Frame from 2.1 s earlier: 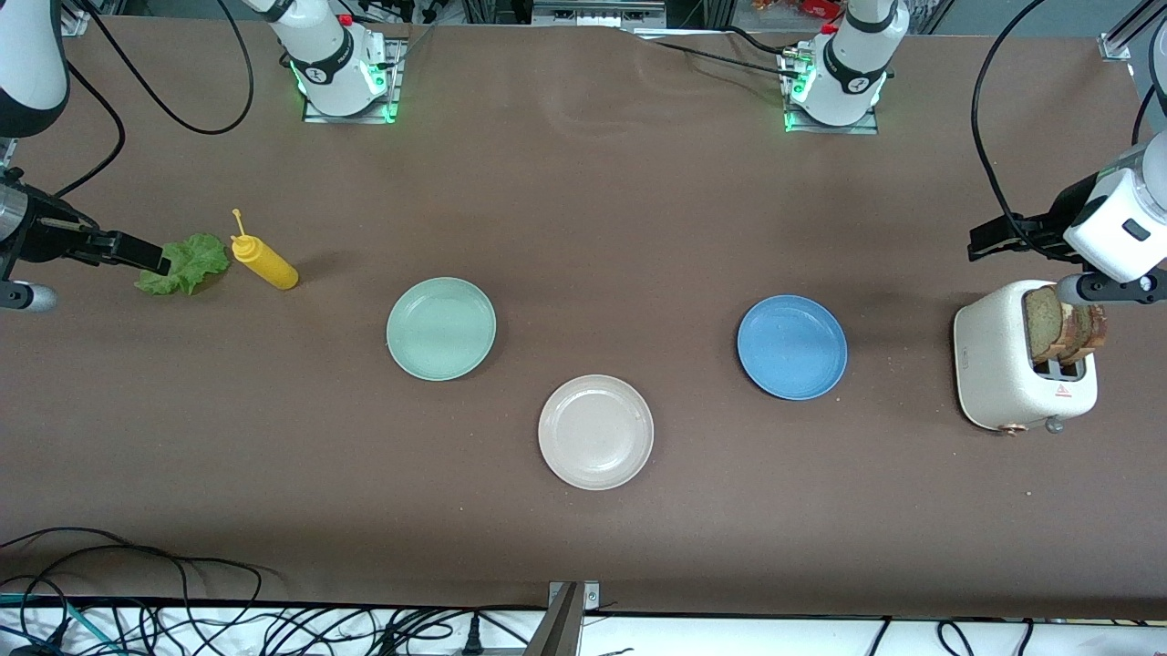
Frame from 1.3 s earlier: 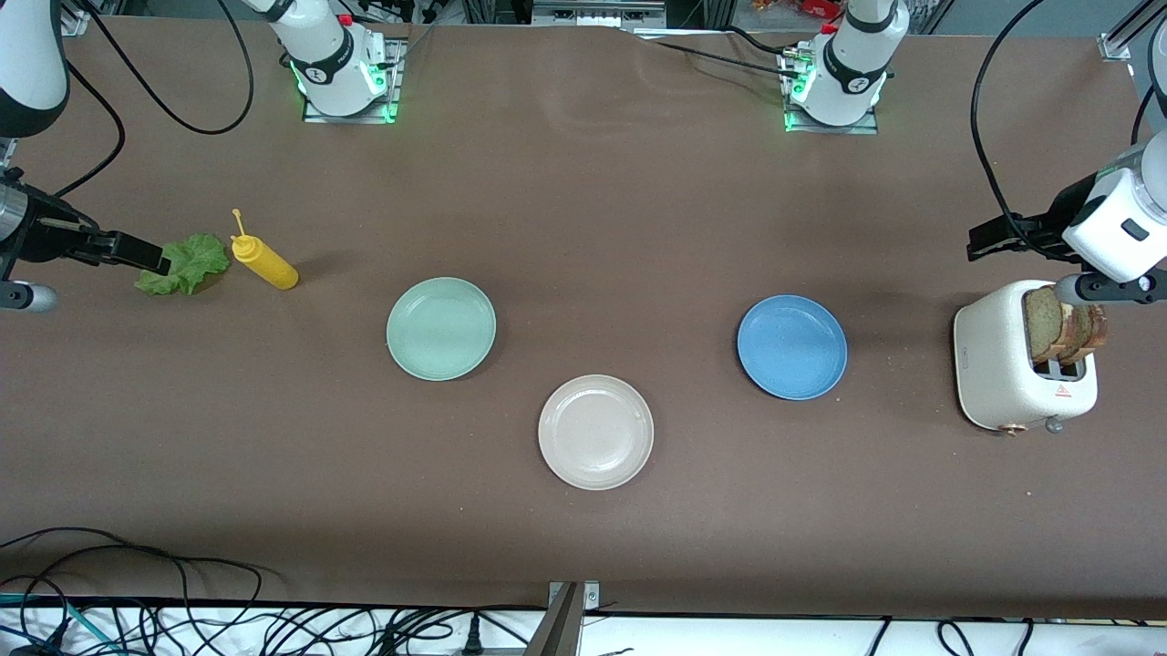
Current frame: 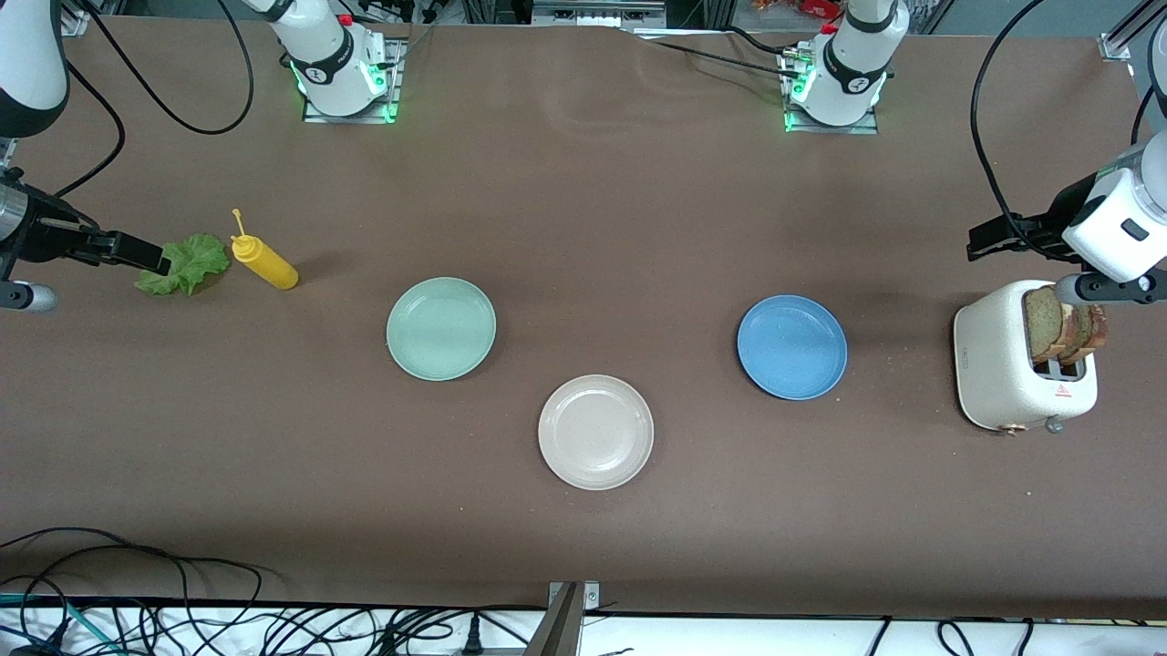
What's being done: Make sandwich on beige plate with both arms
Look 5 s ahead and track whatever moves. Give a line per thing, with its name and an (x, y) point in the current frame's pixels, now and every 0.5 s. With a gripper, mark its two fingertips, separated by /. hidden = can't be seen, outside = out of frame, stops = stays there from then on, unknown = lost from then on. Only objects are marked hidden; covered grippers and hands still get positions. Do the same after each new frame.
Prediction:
robot's left gripper: (972, 252)/(1043, 251) (971, 252)/(1042, 251) (971, 252)/(1042, 251) (971, 252)/(1042, 251) (970, 252)/(1041, 251) (968, 253)/(1039, 252) (968, 254)/(1038, 253) (976, 297)/(1039, 290) (1036, 317)/(1107, 317) (1040, 324)/(1109, 328) (1024, 324)/(1090, 328)

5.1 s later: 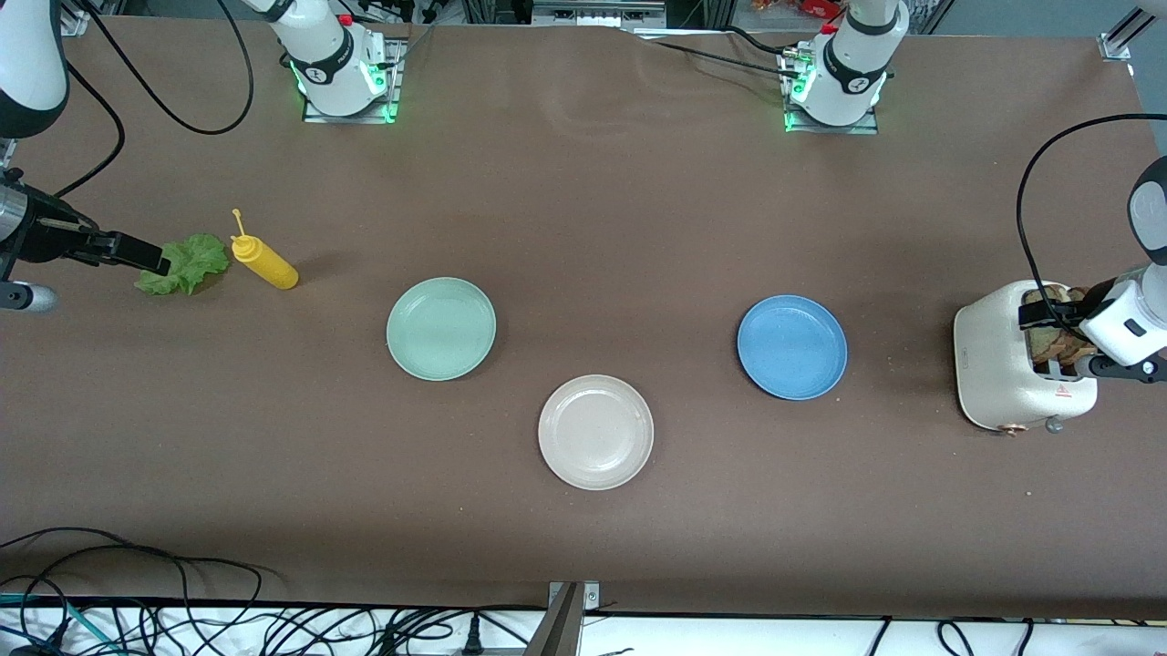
bread slice: (1045, 328) (1045, 328) (1044, 327) (993, 322) (918, 315) (842, 308) (695, 329) (621, 377) (596, 408) (600, 418) (604, 428)
robot's left gripper: (1024, 323)/(1089, 327) (1019, 322)/(1079, 324) (1041, 320)/(1059, 321) (1067, 317)/(1076, 317) (1095, 291)/(1102, 292) (920, 300)/(923, 301) (725, 335)/(726, 335) (623, 383)/(625, 383) (617, 412)/(619, 412) (609, 413)/(613, 413) (635, 422)/(662, 427)
robot's right gripper: (101, 259)/(163, 268) (101, 259)/(163, 268) (101, 259)/(163, 268) (101, 259)/(163, 268) (95, 258)/(157, 268) (94, 258)/(156, 268) (94, 259)/(156, 269) (94, 259)/(156, 269) (77, 260)/(138, 269) (72, 274)/(127, 283) (113, 273)/(161, 281)

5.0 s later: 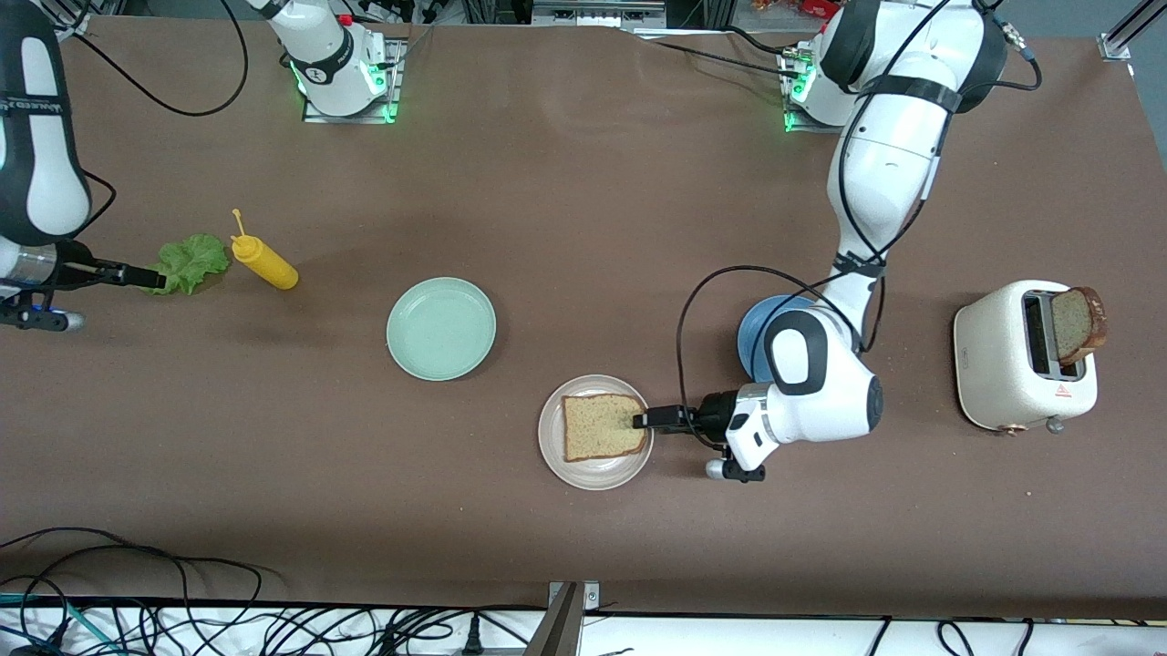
green lettuce leaf: (184, 264) (184, 264) (184, 264) (184, 263) (180, 259) (173, 258) (157, 257) (126, 255) (157, 254) (279, 269) (424, 325)
robot's left gripper: (634, 421)/(661, 426) (717, 414)/(759, 418) (864, 390)/(922, 394) (1002, 371)/(1067, 366) (1057, 360)/(1124, 356) (1102, 344)/outside (1084, 344)/(1146, 339) (1072, 340)/(1132, 334) (1059, 338)/(1117, 331) stops
robot's right gripper: (111, 274)/(160, 281) (140, 256)/(188, 260) (144, 267)/(193, 269) (155, 265)/(202, 266) (168, 264)/(200, 265) (185, 264)/(187, 264) (176, 264)/(178, 264) (132, 264)/(134, 264) (156, 266)/(158, 266) (288, 289)/(289, 290) (422, 346)/(423, 348)

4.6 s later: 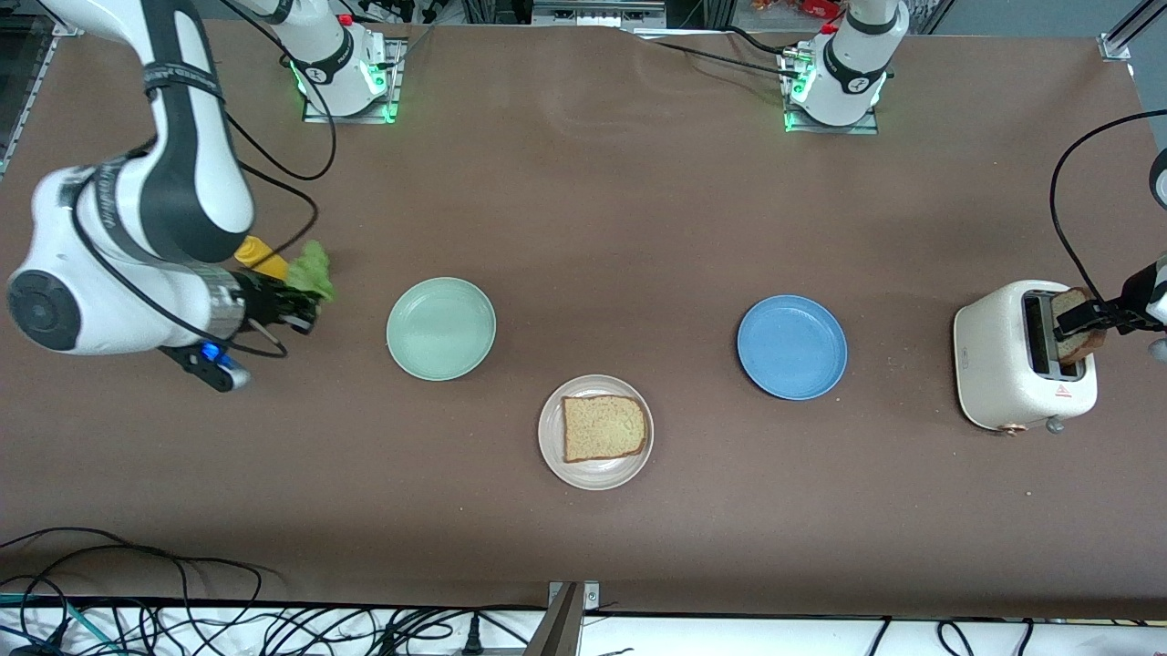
green lettuce leaf: (306, 277) (450, 336) (523, 381) (557, 388) (574, 392) (596, 435) stops
robot's right gripper: (313, 298)/(314, 299) (441, 356)/(442, 357) (512, 397)/(513, 399) (565, 402)/(565, 403) (564, 407)/(565, 409) (561, 396)/(567, 418) (550, 382)/(563, 427) (447, 362)/(479, 403) (269, 316)/(320, 331) (176, 284)/(218, 266) (158, 265)/(175, 221)

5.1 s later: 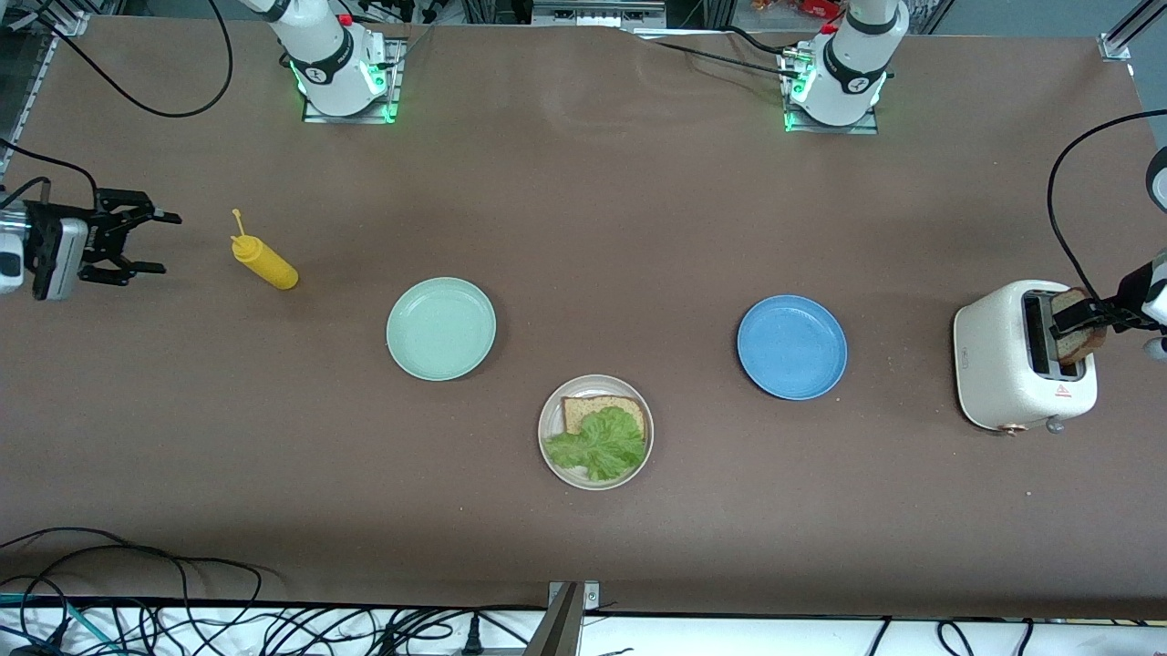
yellow mustard bottle: (264, 261) (264, 261) (265, 261) (267, 260) (270, 259) (273, 264) (279, 274) (307, 329) (378, 368) (406, 372) (446, 382)
robot's right gripper: (168, 266)/(182, 220) (226, 284)/(233, 236) (248, 294)/(254, 247) (258, 294)/(264, 248) (272, 287)/(275, 240) (279, 279)/(282, 254) (285, 282)/(286, 270) (312, 332)/(312, 329) (367, 365)/(368, 362) (409, 378)/(410, 376) (446, 390)/(447, 388)

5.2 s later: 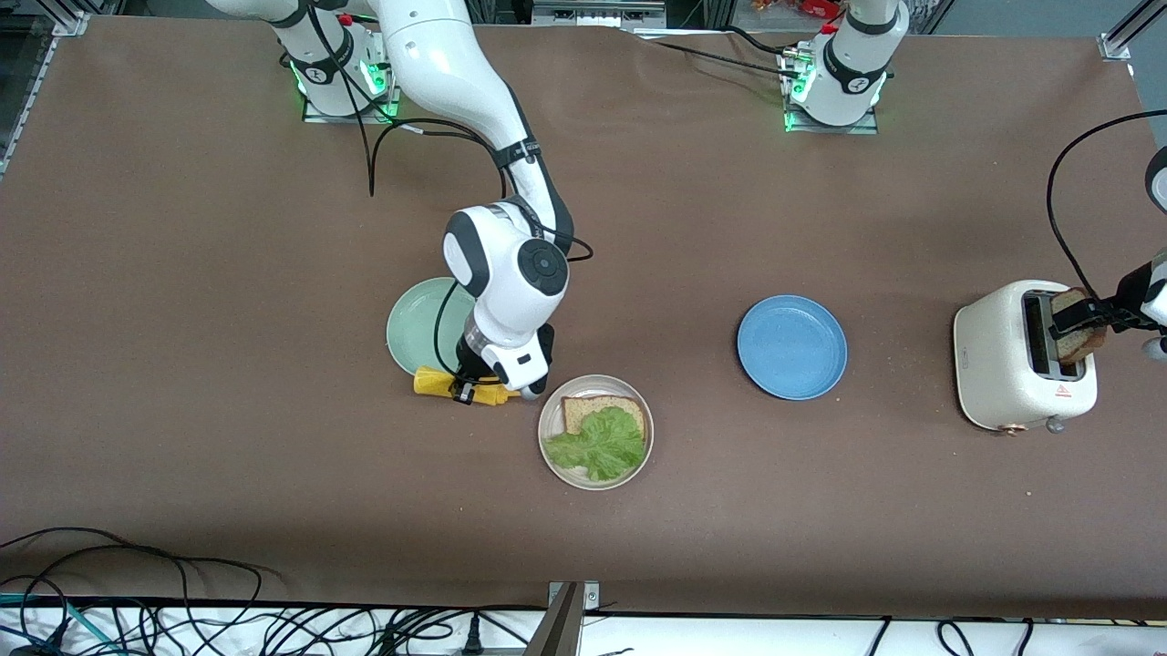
bread slice: (1076, 324) (1076, 324) (1076, 324) (1076, 324) (1076, 322) (1012, 318) (894, 325) (703, 360) (622, 394) (597, 409) (594, 414)
yellow mustard bottle: (463, 386) (447, 396) (379, 406) (289, 364) (256, 305) (264, 291) (275, 284) stops
robot's left gripper: (1054, 334)/(1111, 327) (1054, 334)/(1111, 327) (1054, 334)/(1110, 327) (1063, 334)/(1089, 331) (1090, 326)/(1099, 325) (1103, 310)/(1110, 310) (908, 331)/(912, 332) (721, 379)/(723, 379) (625, 411)/(627, 410) (614, 419)/(616, 418) (612, 422)/(614, 421)
robot's right gripper: (453, 390)/(454, 387) (437, 398)/(438, 396) (352, 402)/(353, 399) (286, 363)/(287, 360) (261, 306)/(261, 304) (274, 287)/(274, 285) (283, 290)/(283, 287) (292, 298)/(293, 285) (274, 311)/(280, 272) (221, 308)/(226, 268) (140, 324)/(145, 278)

